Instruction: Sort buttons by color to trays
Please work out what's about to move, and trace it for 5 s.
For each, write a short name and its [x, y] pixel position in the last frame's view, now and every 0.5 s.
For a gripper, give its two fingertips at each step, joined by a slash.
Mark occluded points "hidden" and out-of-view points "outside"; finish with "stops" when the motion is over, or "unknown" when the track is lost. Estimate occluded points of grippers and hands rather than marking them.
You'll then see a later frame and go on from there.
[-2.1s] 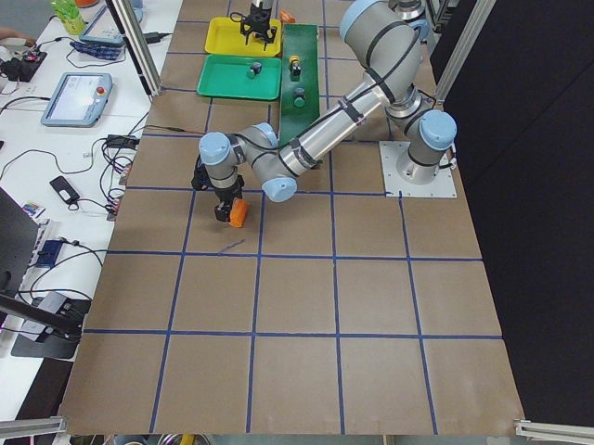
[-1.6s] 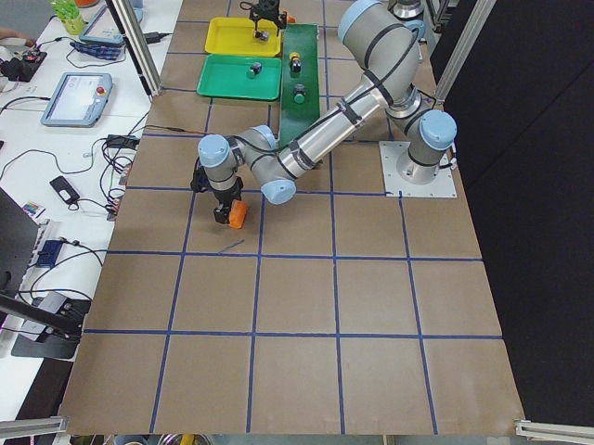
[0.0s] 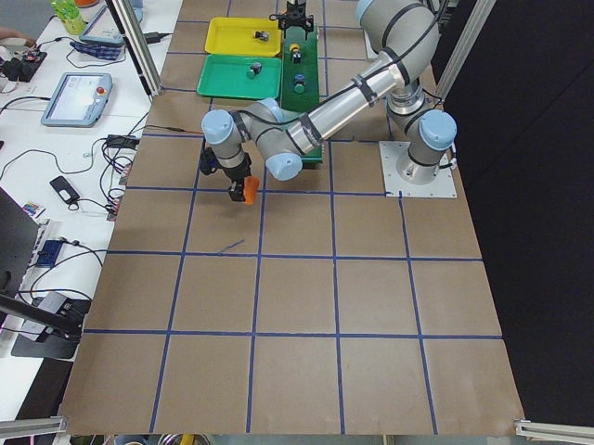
orange cylinder: [251, 190] [270, 157] [290, 124] [295, 116] [294, 118] [297, 117] [303, 114] [300, 111] [300, 107] [301, 104] [301, 101]
green push button: [299, 83] hidden hidden hidden hidden hidden [300, 67] [300, 64] [300, 61] stops
robot's left gripper: [244, 200]/[250, 179] [261, 141]/[264, 122] [287, 126]/[288, 109] [295, 124]/[296, 108] [290, 126]/[290, 109] [282, 105]/[283, 87] [288, 79]/[288, 60] [285, 81]/[285, 62] [283, 86]/[283, 66] stops
robot's right gripper: [306, 40]/[286, 39] [306, 45]/[287, 44] [307, 48]/[289, 48] [301, 49]/[293, 49] [286, 38]/[279, 37] [265, 28]/[259, 27] [271, 27]/[255, 24] [293, 29]/[274, 25] [308, 40]/[289, 35] [307, 44]/[288, 40] [307, 48]/[288, 45]

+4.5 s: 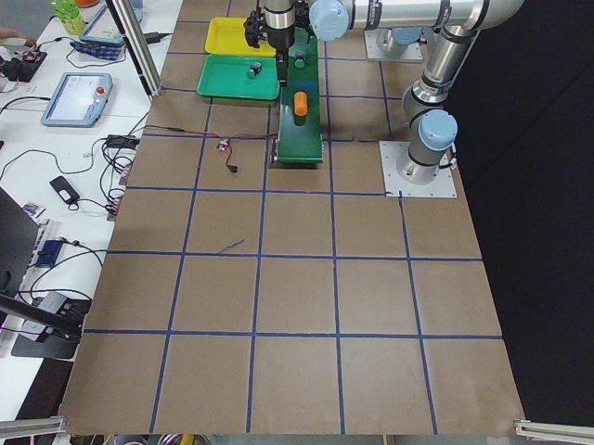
orange cylinder: [301, 104] [301, 101] [301, 98] [301, 95] [301, 92] [301, 88] [301, 85] [301, 82] [301, 79] [301, 76] [301, 73]
green push button: [300, 58] [299, 57] [299, 55] [298, 53] [282, 56] [264, 60] [258, 62] [260, 65] stops
robot's right gripper: [307, 44]/[288, 41] [307, 48]/[288, 46] [309, 51]/[290, 50] [304, 52]/[293, 52] [287, 47]/[278, 46] [264, 47]/[255, 46] [269, 43]/[249, 42] [284, 10]/[262, 9] outside outside outside

